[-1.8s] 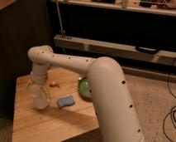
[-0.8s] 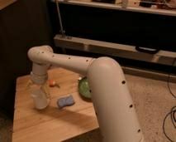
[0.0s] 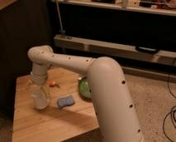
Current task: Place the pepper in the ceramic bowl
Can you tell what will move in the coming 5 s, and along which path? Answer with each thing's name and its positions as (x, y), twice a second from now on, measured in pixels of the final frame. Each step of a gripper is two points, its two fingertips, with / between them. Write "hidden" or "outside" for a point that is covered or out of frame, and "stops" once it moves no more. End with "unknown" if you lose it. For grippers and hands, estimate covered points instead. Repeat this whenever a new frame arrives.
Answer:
robot's right gripper: (45, 100)/(26, 92) (45, 100)/(26, 92) (45, 100)/(26, 92) (45, 100)/(26, 92) (45, 100)/(26, 92) (45, 96)/(27, 88) (54, 83)/(39, 73) (57, 78)/(44, 67) (55, 82)/(46, 68) (52, 84)/(45, 71) (52, 88)/(46, 75)

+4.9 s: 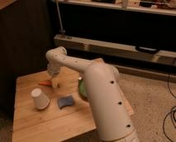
orange pepper: (48, 84) (48, 84) (48, 84) (48, 79) (49, 74) (59, 68) (75, 61) (93, 64) (94, 73) (93, 81) (88, 83)
robot's right gripper: (52, 88)/(46, 74) (52, 92)/(46, 79) (50, 89)/(46, 81) (49, 84)/(48, 83) (49, 75)/(48, 74) (60, 62)/(59, 61) (79, 60)/(79, 59) (97, 65)/(97, 64) (104, 75)/(104, 74) (94, 79)/(93, 78) (88, 83)/(87, 82)

